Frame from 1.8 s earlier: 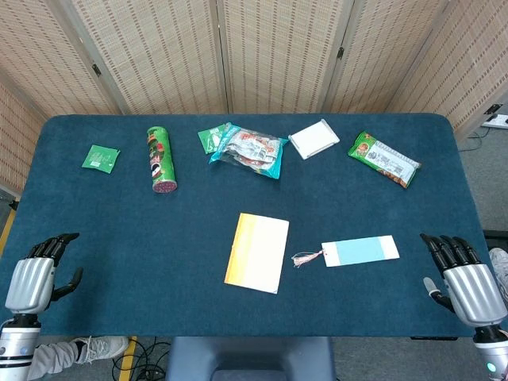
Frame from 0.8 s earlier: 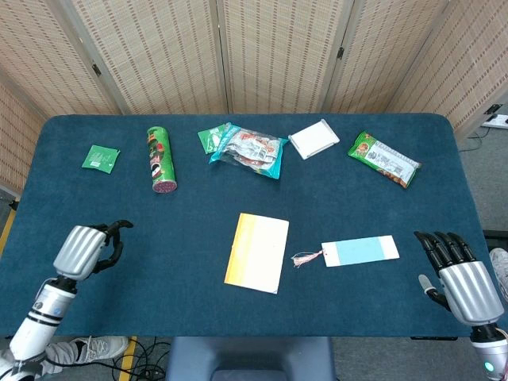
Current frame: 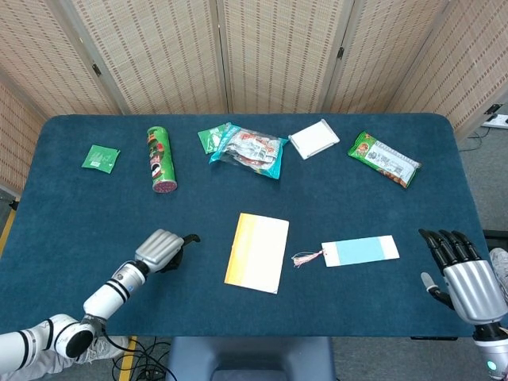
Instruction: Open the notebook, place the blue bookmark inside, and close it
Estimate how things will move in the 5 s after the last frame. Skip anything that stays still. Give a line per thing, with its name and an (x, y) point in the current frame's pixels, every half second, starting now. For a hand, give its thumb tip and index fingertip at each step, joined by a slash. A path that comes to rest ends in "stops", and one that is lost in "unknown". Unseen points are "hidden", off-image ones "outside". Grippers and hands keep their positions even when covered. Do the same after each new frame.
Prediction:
left robot hand: (181, 248)/(199, 240) (197, 255)/(215, 247) (210, 261)/(227, 253) (218, 266)/(235, 258) (211, 260)/(230, 249) (173, 246)/(188, 226) (141, 238)/(152, 215) (132, 237)/(143, 216) (131, 237)/(142, 215) stops
right robot hand: (424, 274)/(420, 230) (428, 272)/(425, 228) (431, 271)/(429, 227) (435, 272)/(434, 228) (407, 279)/(397, 236) (347, 295)/(326, 263) (305, 297)/(281, 274) (293, 294)/(269, 273) (290, 292)/(267, 272) (286, 288)/(267, 271) (281, 283)/(266, 270)

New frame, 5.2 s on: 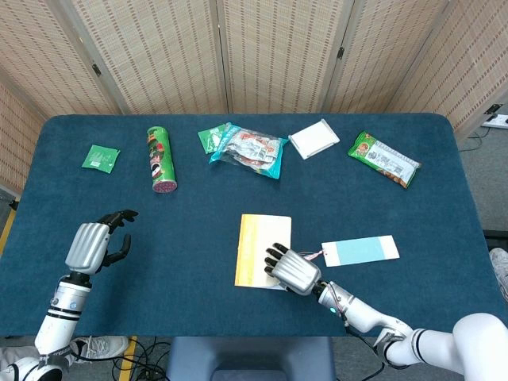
notebook with yellow and white cover: (264, 252) (270, 249) (289, 250) (293, 260) (280, 268) (265, 272) (261, 274) stops
left robot hand: (128, 235)/(138, 214) (124, 233)/(134, 212) (127, 233)/(137, 212) (125, 234)/(135, 214) (122, 236)/(132, 215) (119, 235)/(129, 214) (113, 234)/(122, 212) (111, 233)/(120, 212) (109, 232)/(119, 211) (113, 233)/(121, 212) (108, 233)/(117, 212)
right robot hand: (279, 282)/(265, 269) (286, 276)/(275, 264) (304, 275)/(295, 264) (276, 288)/(266, 288) (244, 295)/(233, 296) (223, 301)/(210, 301) (211, 302)/(184, 306) (207, 300)/(179, 301) (216, 282)/(186, 279) (258, 262)/(230, 250) (248, 266)/(222, 251)

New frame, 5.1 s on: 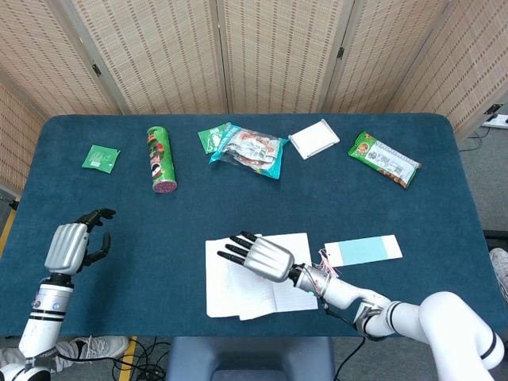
right robot hand: (243, 268)/(217, 253) (234, 274)/(205, 262) (239, 275)/(212, 255) (235, 275)/(211, 251) (232, 283)/(209, 258) (222, 287)/(198, 264) (251, 263)/(225, 240) (263, 269)/(234, 245) (252, 281)/(221, 259) (247, 284)/(217, 261) (246, 285)/(217, 263)

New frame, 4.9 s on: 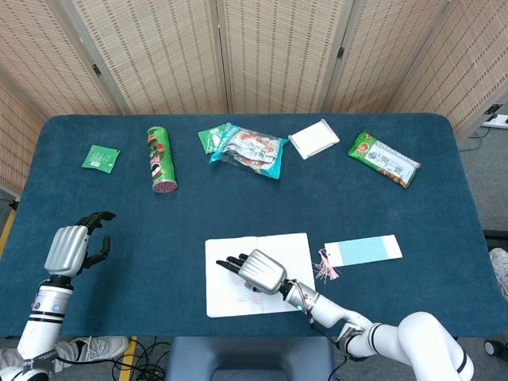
blue bookmark with pink tassel: (362, 251) (362, 251) (362, 251) (362, 251) (362, 251) (362, 251) (362, 251) (362, 252) (359, 254) (340, 263) (326, 289)
left robot hand: (107, 237)/(116, 215) (106, 237)/(115, 215) (103, 236)/(112, 214) (106, 233)/(115, 212) (111, 234)/(120, 212) (114, 236)/(123, 215) (113, 237)/(123, 217) (114, 237)/(124, 217) (116, 237)/(125, 217) stops
right robot hand: (246, 284)/(217, 262) (245, 286)/(216, 264) (250, 281)/(220, 255) (283, 258)/(255, 229) (331, 254)/(306, 222) (361, 259)/(339, 230) (371, 259)/(352, 235) (372, 258)/(355, 237) (367, 258)/(351, 240) (345, 262)/(327, 252) (326, 285)/(311, 285)

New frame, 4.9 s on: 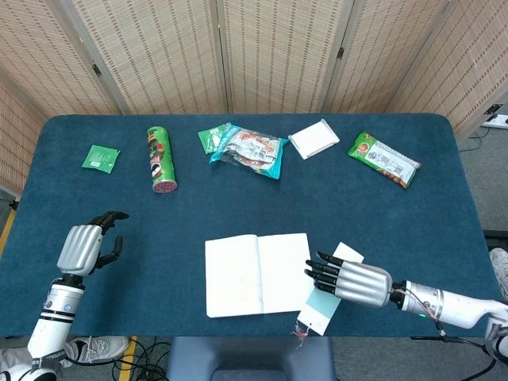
blue bookmark with pink tassel: (329, 290) (312, 287) (295, 280) (284, 272) (279, 273) (275, 273) stops
left robot hand: (120, 237)/(129, 216) (116, 238)/(125, 217) (112, 238)/(121, 217) (109, 238)/(118, 218) (107, 239)/(116, 218) (106, 239)/(115, 216) (107, 237)/(116, 215) (107, 237)/(115, 214) (106, 237)/(114, 214) (107, 237)/(116, 214) (110, 239)/(119, 216)
right robot hand: (329, 286)/(314, 285) (312, 284)/(296, 285) (294, 279)/(278, 281) (283, 274)/(266, 275) (278, 276)/(261, 277) (275, 271)/(254, 273) (279, 264)/(251, 263) (296, 263)/(279, 258) (301, 265)/(285, 257) (299, 268)/(281, 257) (295, 277)/(278, 267)

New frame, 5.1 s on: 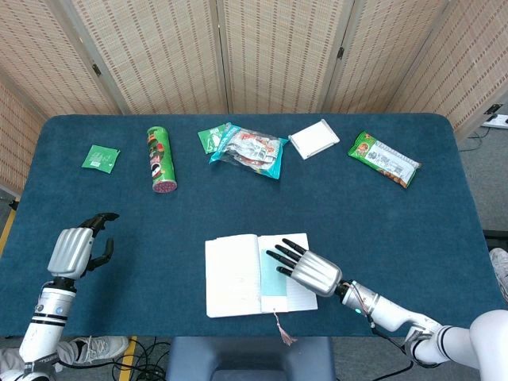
left robot hand: (110, 239)/(119, 216) (110, 240)/(119, 216) (108, 240)/(117, 216) (108, 239)/(117, 216) (107, 239)/(115, 215) (108, 238)/(117, 214) (137, 260)/(146, 224) (172, 289)/(196, 250) (191, 307)/(222, 275) (202, 317)/(235, 285) (209, 317)/(241, 287)
right robot hand: (294, 279)/(277, 269) (289, 282)/(273, 271) (286, 284)/(269, 273) (285, 285)/(267, 274) (291, 282)/(273, 271) (316, 265)/(294, 246) (343, 249)/(322, 225) (372, 242)/(354, 214) (374, 245)/(358, 216) stops

